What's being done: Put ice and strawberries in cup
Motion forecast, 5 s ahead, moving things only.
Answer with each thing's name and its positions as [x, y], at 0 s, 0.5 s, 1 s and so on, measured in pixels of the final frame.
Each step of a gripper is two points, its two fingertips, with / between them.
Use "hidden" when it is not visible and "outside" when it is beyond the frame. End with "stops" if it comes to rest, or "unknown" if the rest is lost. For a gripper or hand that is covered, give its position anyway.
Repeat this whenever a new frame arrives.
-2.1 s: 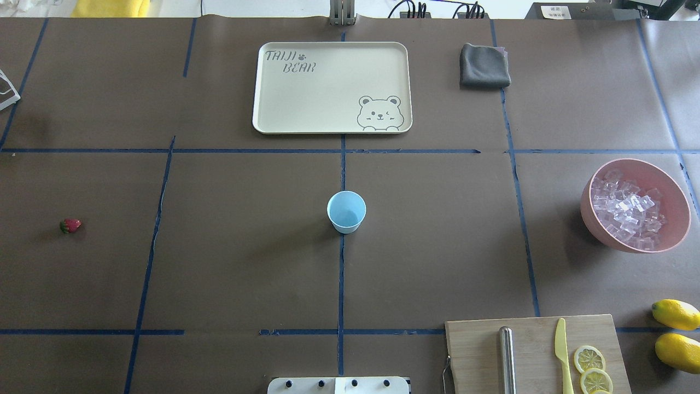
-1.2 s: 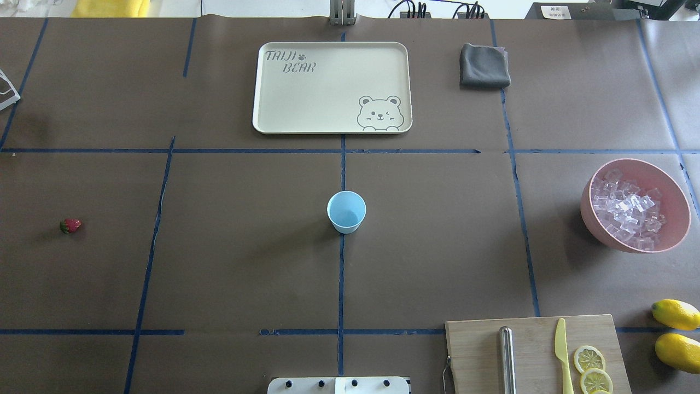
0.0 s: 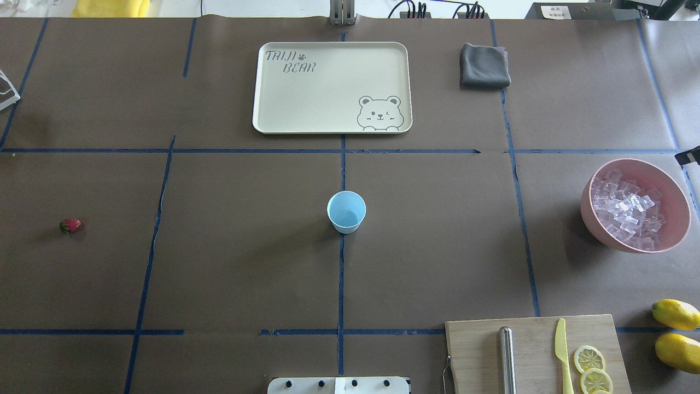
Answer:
clear ice cube: [621, 206] [621, 206] [621, 206] [621, 206] [621, 206] [621, 205] [622, 192] [613, 143] [537, 120] [437, 142] [339, 175]
robot's right gripper: [681, 157]/outside [629, 172]/[660, 156] [612, 186]/[645, 171] [614, 199]/[648, 184] [614, 203]/[641, 190] [619, 200]/[628, 195] [627, 181]/[636, 177] [616, 133]/[626, 130] [526, 114]/[538, 113] [393, 151]/[406, 151] [330, 169]/[343, 170]

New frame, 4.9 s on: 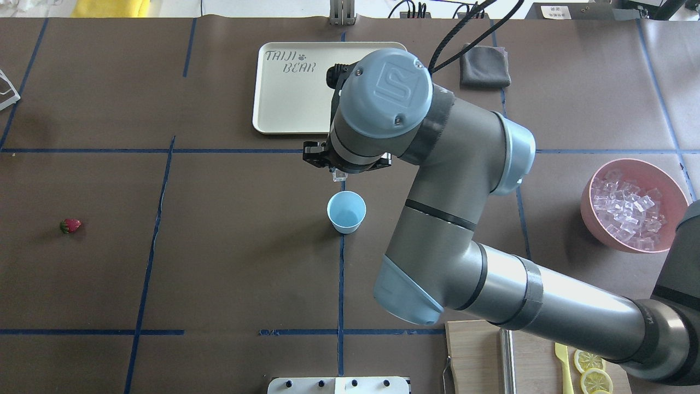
clear ice cube: [339, 174] [342, 187] hidden [348, 220] stops
robot's right gripper: [332, 168]/[344, 169] [341, 188]/[353, 188] [343, 202]/[354, 202] [332, 201]/[364, 201] [338, 183]/[384, 183] [442, 166]/[490, 157] [533, 168]/[579, 153] [608, 182]/[649, 164] [632, 198]/[667, 180] [637, 203]/[671, 187] [635, 202]/[669, 187]

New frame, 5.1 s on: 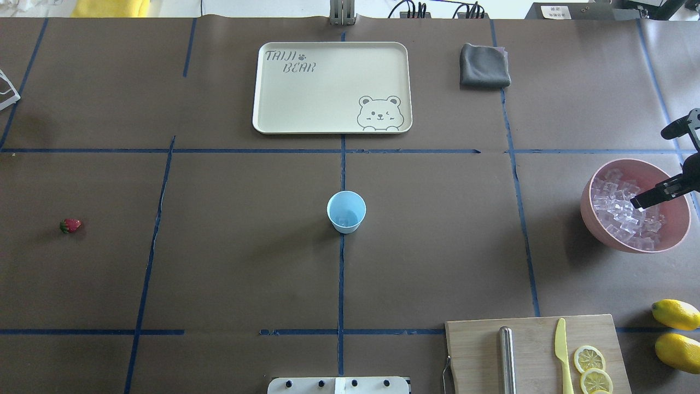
clear ice cube: [638, 205] [638, 205] [638, 205] [638, 204] [646, 192] [648, 165] [617, 139] [509, 133] [428, 157] [372, 180] hidden
robot's right gripper: [635, 202]/[668, 187] [632, 205]/[665, 189] [631, 206]/[661, 192] [639, 203]/[648, 199] [641, 197]/[650, 193] [659, 162]/[669, 158] [620, 125]/[630, 123] [491, 129]/[503, 129] [397, 167]/[409, 167] [353, 183]/[365, 183] [344, 188]/[355, 189]

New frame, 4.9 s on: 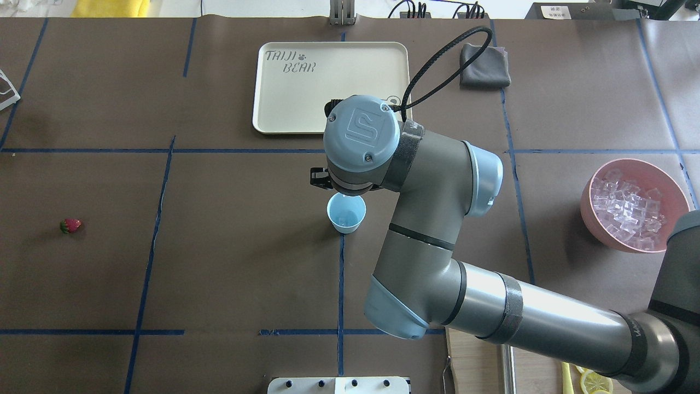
robot's right gripper: [344, 187]/[355, 188] [335, 191]/[359, 191] [328, 177]/[374, 177] [388, 148]/[436, 144] [504, 142]/[551, 130] [593, 163]/[634, 146] [622, 188]/[660, 172] [623, 190]/[664, 183] [617, 194]/[660, 201] [627, 212]/[668, 226] [613, 215]/[651, 229]

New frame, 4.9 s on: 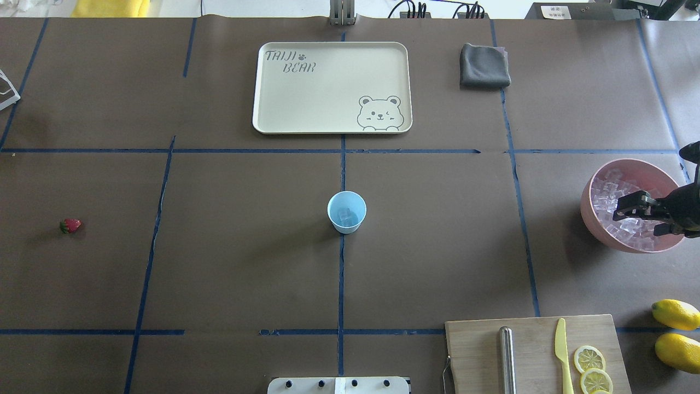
clear ice cube: [623, 223] [623, 223] [623, 223] [623, 223] [635, 199] [643, 185] [598, 155] [498, 151] [386, 173] [350, 194] [350, 202]
robot's right gripper: [614, 215]/[652, 229] [611, 217]/[644, 228] [618, 221]/[632, 226] [617, 219]/[629, 223] [630, 194]/[642, 196] [645, 178]/[656, 176] [591, 151]/[602, 149] [465, 152]/[477, 151] [361, 173]/[374, 173] [344, 193]/[356, 193] [342, 201]/[356, 201]

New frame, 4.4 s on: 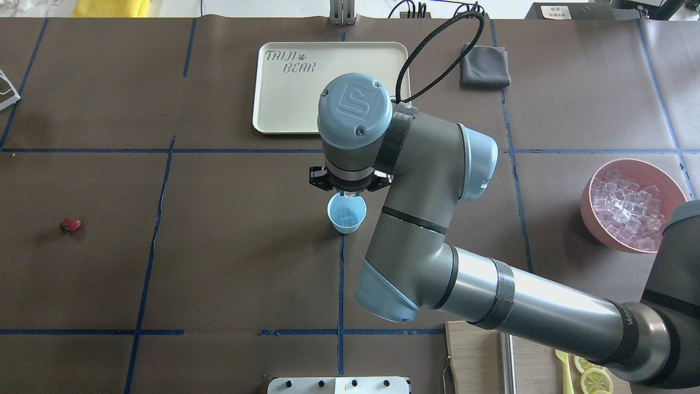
clear ice cube: [350, 193] [350, 201] [350, 209] [350, 214] stops
robot's left gripper: outside outside outside outside outside outside outside outside outside outside/[27, 177] [17, 204]/[60, 211]
robot's right gripper: [344, 190]/[357, 190] [343, 201]/[355, 201] [329, 198]/[366, 198] [337, 163]/[384, 163] [414, 106]/[460, 102] [571, 87]/[613, 75] outside outside outside stops

